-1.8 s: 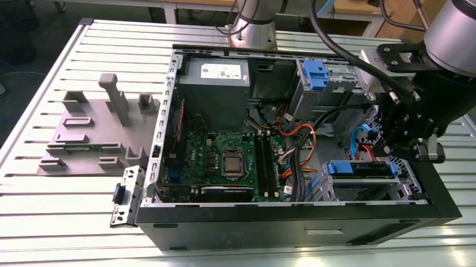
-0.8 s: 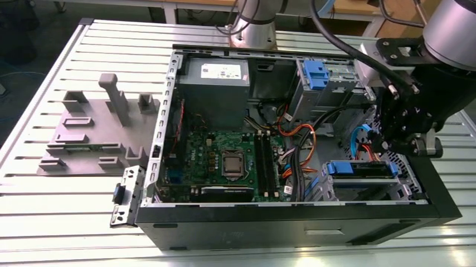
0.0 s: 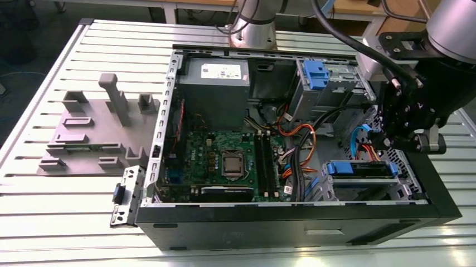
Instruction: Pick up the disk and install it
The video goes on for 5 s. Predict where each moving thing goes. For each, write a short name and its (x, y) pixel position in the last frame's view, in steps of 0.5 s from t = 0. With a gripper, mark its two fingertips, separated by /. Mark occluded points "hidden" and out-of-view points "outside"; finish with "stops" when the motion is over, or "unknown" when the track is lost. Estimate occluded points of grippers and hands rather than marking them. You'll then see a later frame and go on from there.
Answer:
gripper: (381, 146)/(381, 146) (381, 145)/(381, 146) (382, 144)/(382, 144) (382, 143)/(382, 143) (381, 141)/(381, 142) (380, 139)/(380, 140) (380, 139)/(380, 139) (380, 139)/(380, 139) (380, 138)/(381, 138) (382, 135)/(382, 135) (381, 133)/(381, 133)

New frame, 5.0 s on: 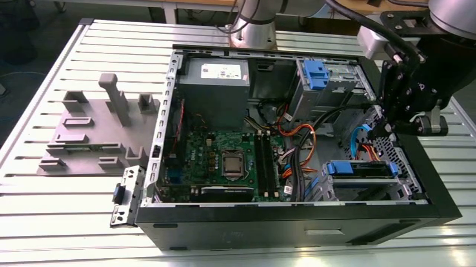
gripper: (381, 133)/(381, 133) (380, 129)/(380, 129) (378, 127)/(378, 128) (377, 128)/(377, 128) (377, 128)/(377, 129) (376, 129)/(378, 133) (379, 135)/(381, 139) (377, 137)/(379, 141) (375, 138)/(377, 142) stops

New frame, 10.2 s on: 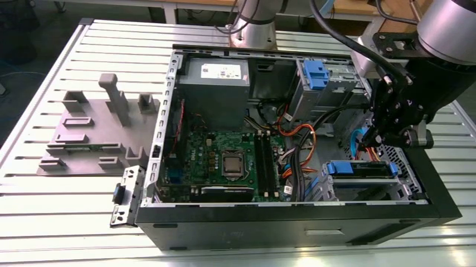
gripper: (371, 140)/(372, 143) (373, 144)/(374, 147) (374, 145)/(375, 149) (374, 145)/(375, 149) (374, 147)/(375, 150) (375, 150)/(376, 153) (373, 152)/(374, 155) (372, 153)/(373, 156) (372, 156)/(373, 160) stops

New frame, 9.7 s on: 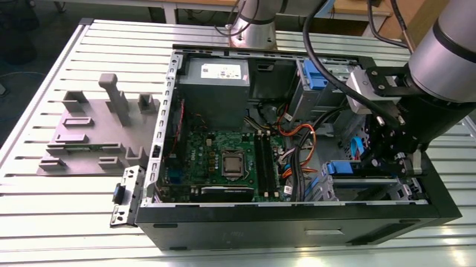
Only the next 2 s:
gripper: (368, 160)/(369, 164) (368, 158)/(371, 165) (371, 153)/(374, 161) (372, 151)/(375, 159) (374, 155)/(374, 155)

